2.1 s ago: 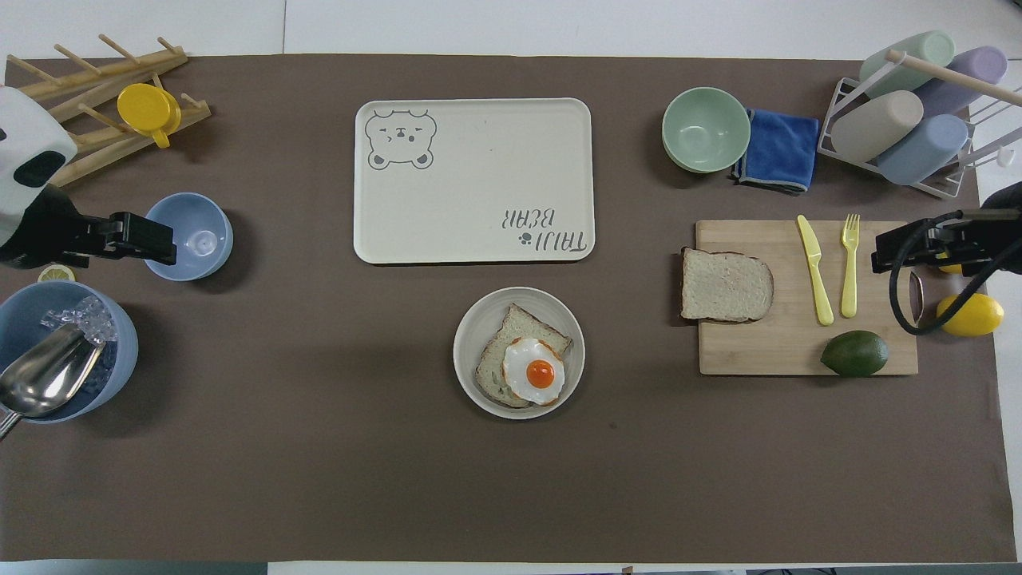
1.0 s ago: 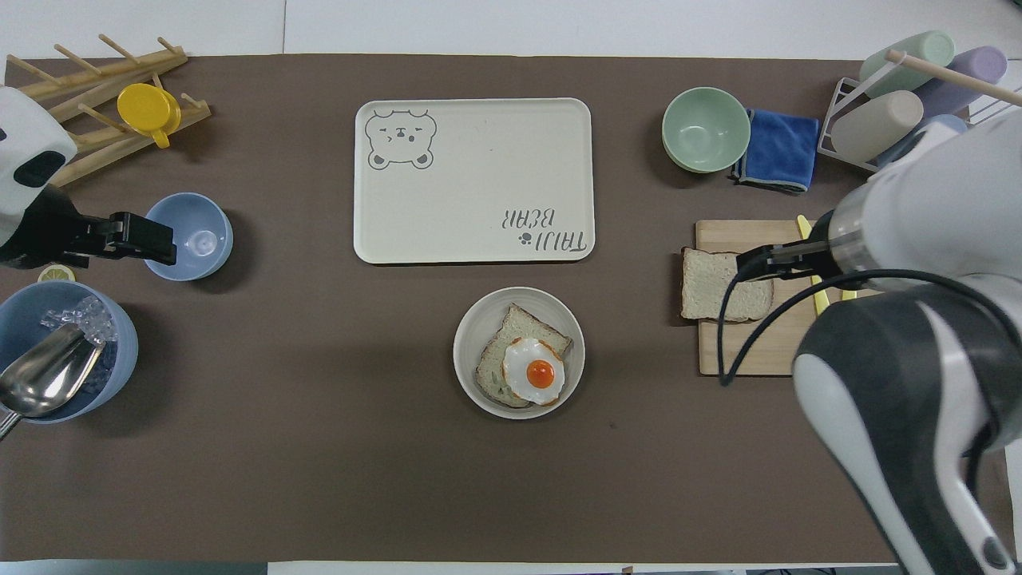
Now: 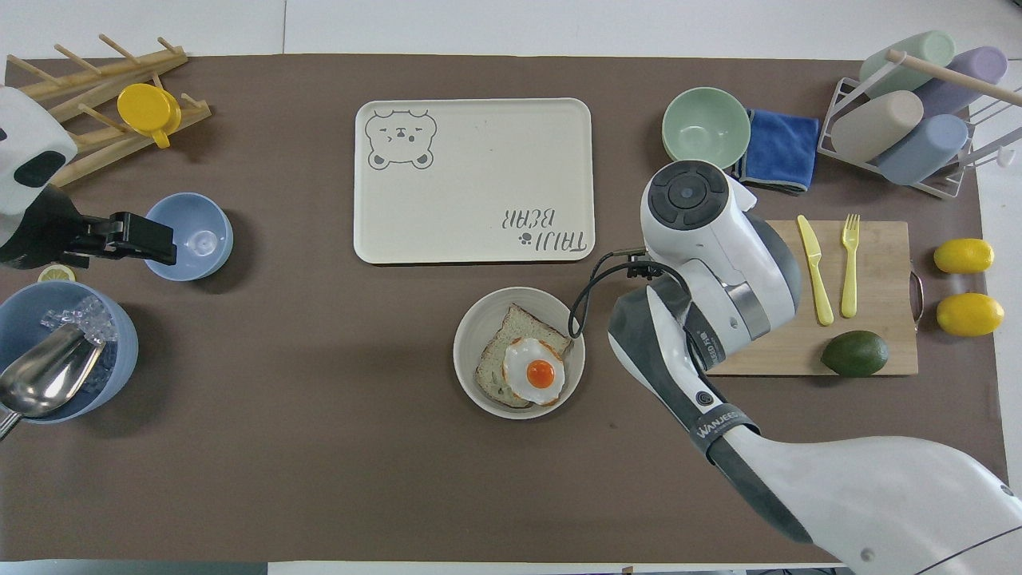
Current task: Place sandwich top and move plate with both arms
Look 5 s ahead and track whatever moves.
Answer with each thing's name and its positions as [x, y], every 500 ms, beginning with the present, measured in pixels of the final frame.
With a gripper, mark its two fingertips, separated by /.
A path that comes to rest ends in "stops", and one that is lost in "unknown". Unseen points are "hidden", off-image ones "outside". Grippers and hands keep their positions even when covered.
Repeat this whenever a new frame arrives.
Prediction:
plain bread slice: hidden [727, 286] [727, 286] [727, 286] [721, 287] [677, 292] [588, 321] [532, 343] stops
robot's left gripper: [166, 253]/[82, 257] [166, 253]/[82, 257] [166, 253]/[82, 257] [166, 253]/[82, 257] [166, 253]/[82, 257] [166, 253]/[82, 257] [165, 254]/[81, 258] [164, 254]/[80, 258] [163, 254]/[79, 259] [174, 246]/[93, 252] [284, 250]/[215, 260]
robot's right gripper: [711, 268]/[651, 273] [709, 284]/[650, 292] [718, 278]/[664, 290] [717, 282]/[668, 292] [710, 285]/[682, 291] [690, 289]/[681, 292] [585, 320]/[578, 322] [526, 344]/[519, 346] [520, 349]/[510, 351] [524, 337]/[466, 343] [726, 233]/[650, 236]

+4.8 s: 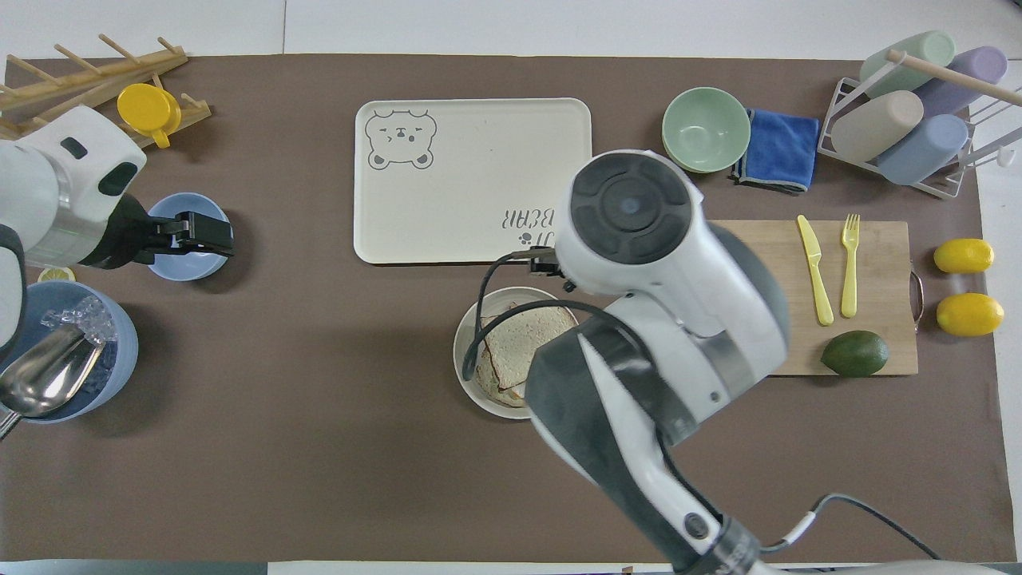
plain bread slice: [530, 343] [530, 343] [530, 343] [530, 343] [530, 343] [530, 343] [530, 343] [531, 345] [531, 344] [526, 324] [519, 290]
round white plate: [519, 353] [519, 353] [519, 353] [519, 353] [519, 353] [519, 353] [519, 353] [519, 354] [517, 352] [511, 333] [505, 303]
bread slice with fried egg: [522, 358] [522, 358] [522, 358] [522, 358] [522, 358] [522, 358] [522, 358] [521, 359] [519, 358] [514, 339] [508, 309]
robot's left gripper: [226, 245]/[151, 253] [370, 283]/[305, 289] [432, 324]/[373, 324] [460, 337]/[409, 337] [466, 344]/[424, 343] [468, 351]/[434, 349] [462, 351]/[442, 350] [462, 349]/[457, 349] [461, 347]/[457, 347] [449, 330]/[445, 330] [444, 302]/[440, 303]
robot's right gripper: [635, 264]/[562, 266] [842, 215]/[764, 219] [918, 229]/[834, 236] [945, 250]/[859, 255] [954, 279]/[867, 284] [954, 289]/[869, 292] stops

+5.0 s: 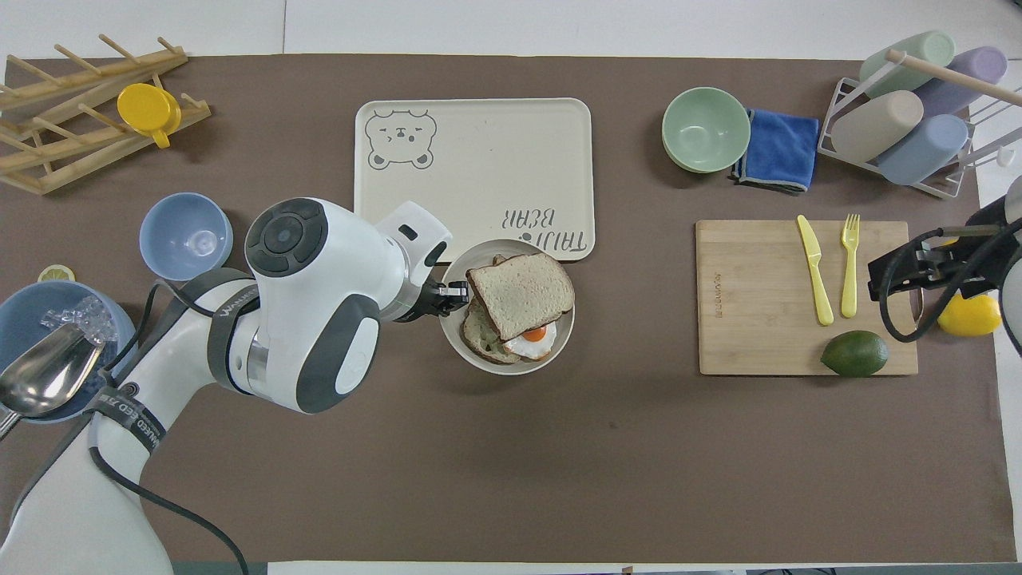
plain bread slice: [521, 294] [499, 249] [490, 213] [491, 189] [493, 191] [488, 183] [482, 179] stops
round white plate: [506, 307] [489, 264] [481, 229] [481, 204] [483, 202] [477, 195] stops
bread slice with fried egg: [509, 313] [492, 271] [485, 234] [485, 209] [483, 208] [479, 201] stops
robot's left gripper: [444, 305]/[441, 306] [430, 277]/[426, 278] [419, 230]/[416, 231] [418, 199]/[415, 200] [421, 200]/[418, 200] [417, 190]/[414, 190] [412, 188]/[409, 188] [412, 184]/[376, 187] [340, 178]/[284, 180] [224, 205]/[149, 201] [177, 272]/[94, 270]

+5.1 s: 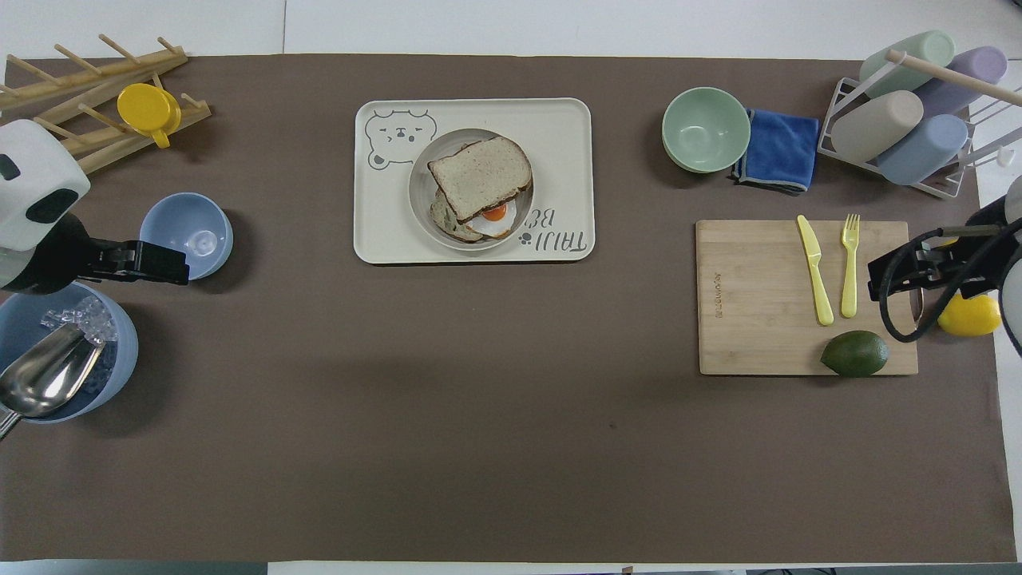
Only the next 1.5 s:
robot's left gripper: [179, 272]/[96, 271] [149, 267]/[57, 264] [167, 273]/[79, 272] [172, 261]/[85, 262]

